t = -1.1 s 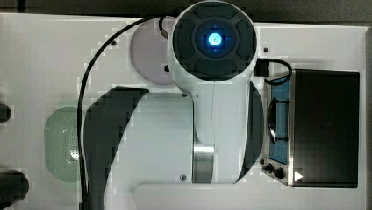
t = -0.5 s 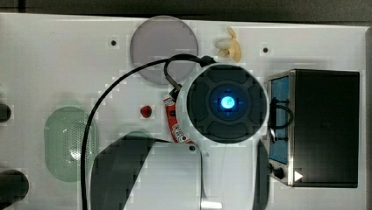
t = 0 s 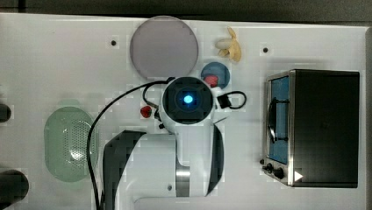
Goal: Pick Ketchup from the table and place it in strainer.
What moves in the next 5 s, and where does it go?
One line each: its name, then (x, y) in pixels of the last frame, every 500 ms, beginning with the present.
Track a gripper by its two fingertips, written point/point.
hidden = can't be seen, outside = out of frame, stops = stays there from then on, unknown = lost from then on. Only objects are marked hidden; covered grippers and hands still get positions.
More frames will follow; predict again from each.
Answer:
red ketchup bottle: hidden hidden (177, 126) (178, 126) (181, 123) (184, 121) (165, 115) (123, 117) (76, 130) (68, 136) (73, 142)
gripper: (199, 133)/(169, 121) (192, 128)/(164, 129) (192, 129)/(167, 132) (193, 133)/(170, 136) (189, 130)/(172, 132) (194, 130)/(175, 132) (183, 123)/(161, 126) (128, 134)/(105, 137) (79, 147)/(57, 149) (74, 149)/(53, 148) (81, 153)/(53, 150)

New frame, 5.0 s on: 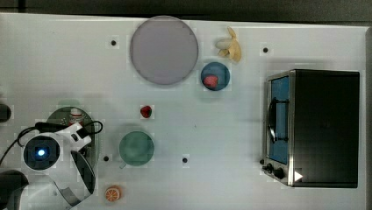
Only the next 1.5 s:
gripper: (80, 151)/(52, 148) (82, 117)/(49, 109) (173, 98)/(145, 73) (281, 114)/(258, 80)

